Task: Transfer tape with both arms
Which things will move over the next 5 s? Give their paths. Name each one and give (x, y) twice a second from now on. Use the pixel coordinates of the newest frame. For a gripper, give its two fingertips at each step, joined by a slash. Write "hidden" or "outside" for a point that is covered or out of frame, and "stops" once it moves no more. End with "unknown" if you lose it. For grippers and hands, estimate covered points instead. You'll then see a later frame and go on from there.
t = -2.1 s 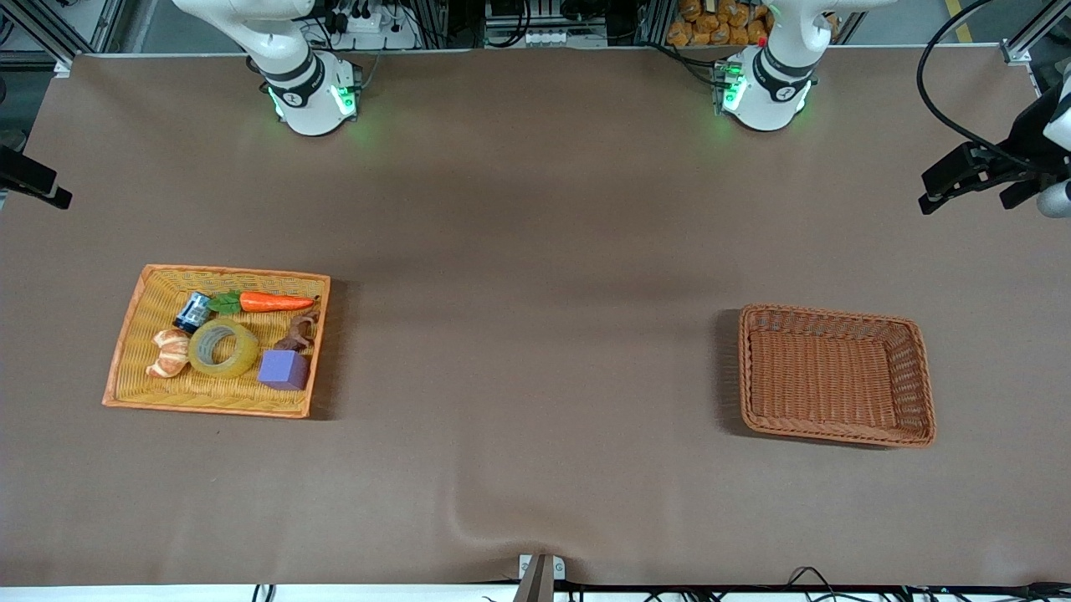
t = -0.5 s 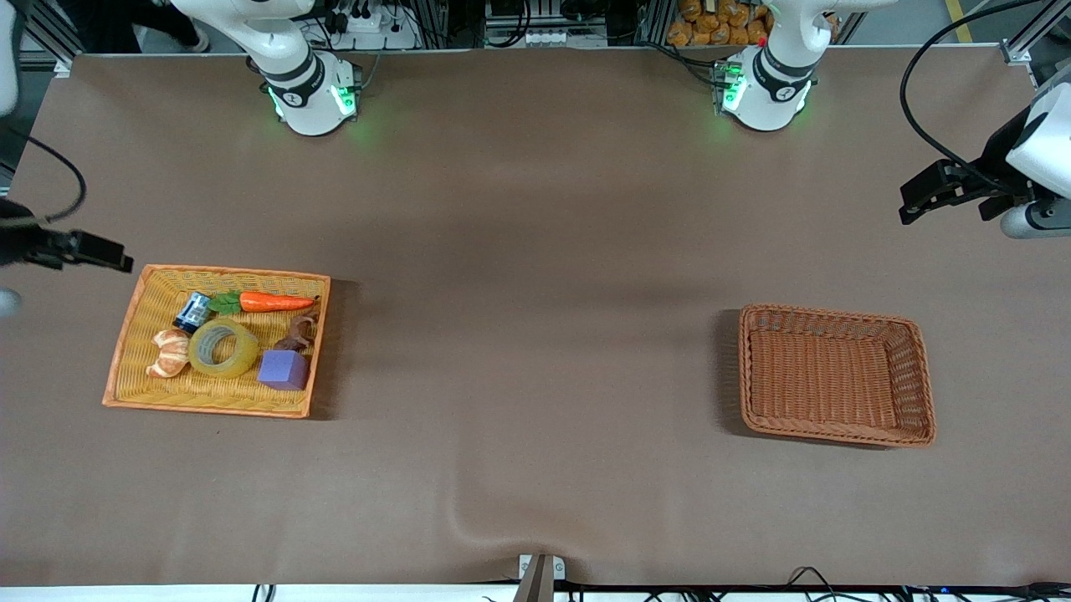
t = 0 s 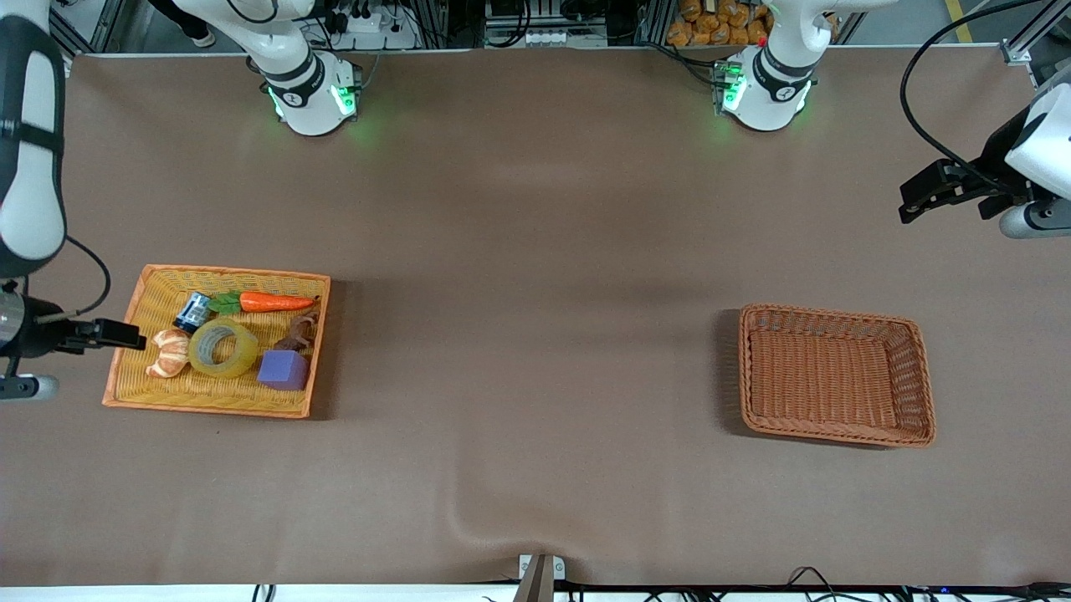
yellow tape roll: (223, 348) (223, 348) (223, 348) (223, 348) (223, 348) (223, 348) (224, 345) (217, 343) (282, 337) (412, 326) (510, 323)
robot's left gripper: (906, 217)/(978, 213) (897, 217)/(970, 214) (898, 220)/(971, 216) (894, 226)/(966, 222) (890, 233)/(961, 229) (883, 240)/(954, 237) (881, 241)/(952, 239) (871, 251)/(942, 249) (856, 251)/(927, 249) (857, 251)/(928, 249) (869, 259)/(942, 255)
robot's right gripper: (85, 347)/(142, 343) (140, 356)/(181, 347) (160, 356)/(202, 345) (182, 359)/(223, 335) (186, 368)/(221, 337) (191, 379)/(220, 344) (199, 369)/(212, 354) (199, 368)/(206, 359) (206, 379)/(213, 369) (373, 360)/(380, 350) (526, 338)/(532, 328)

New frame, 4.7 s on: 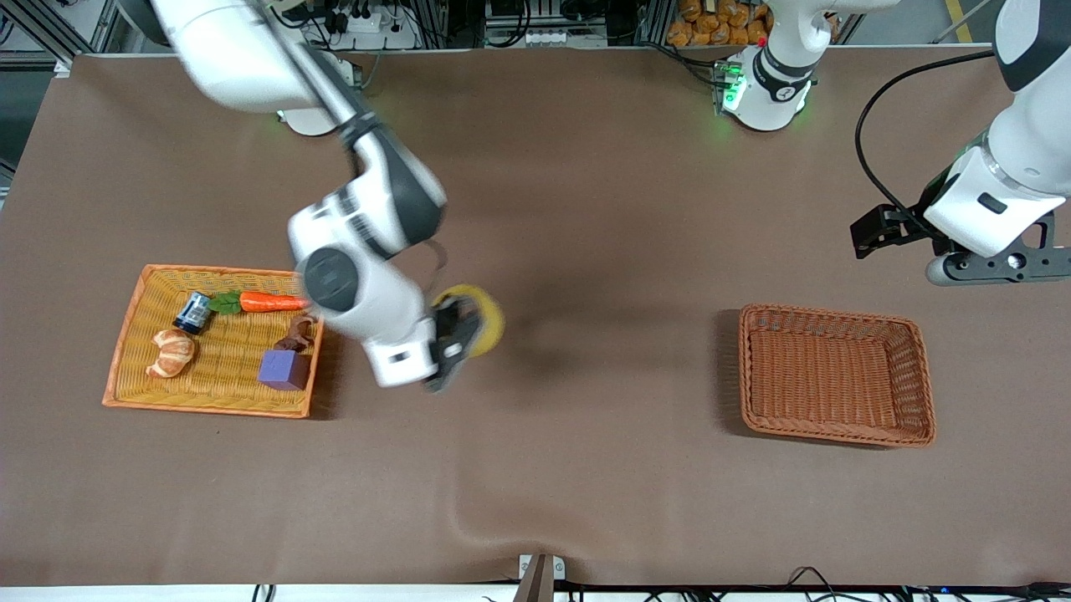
yellow tape roll: (467, 321) (543, 324) (553, 332) (545, 342) (541, 348) (541, 348) (563, 353) (666, 374) (769, 395) (832, 384) (860, 363)
robot's left gripper: (861, 252)/(932, 249) (850, 276)/(919, 273) (827, 297)/(894, 297) (748, 316)/(811, 321) (669, 321)/(725, 324) (588, 347)/(636, 345) (541, 346)/(579, 342) (560, 353)/(570, 352) (729, 402)/(741, 400) (891, 380)/(903, 379) (875, 366)/(897, 365)
robot's right gripper: (444, 351)/(451, 340) (542, 343)/(547, 332) (519, 344)/(524, 334) (506, 344)/(523, 315) (404, 368)/(439, 326) (165, 372)/(217, 332) (107, 271)/(172, 255) (105, 216)/(166, 214) (87, 205)/(153, 210) (78, 203)/(146, 205) (79, 200)/(146, 203)

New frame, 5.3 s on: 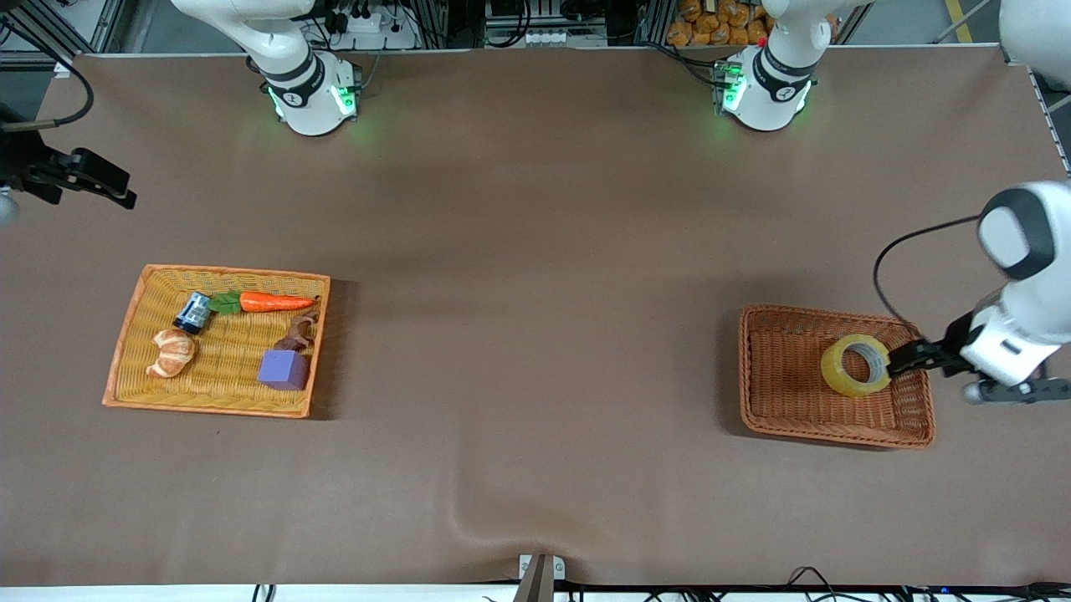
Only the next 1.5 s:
robot's left gripper: (893, 372)/(943, 371) (949, 291)/(1018, 291) (956, 251)/(1031, 250) (933, 242)/(1006, 241)

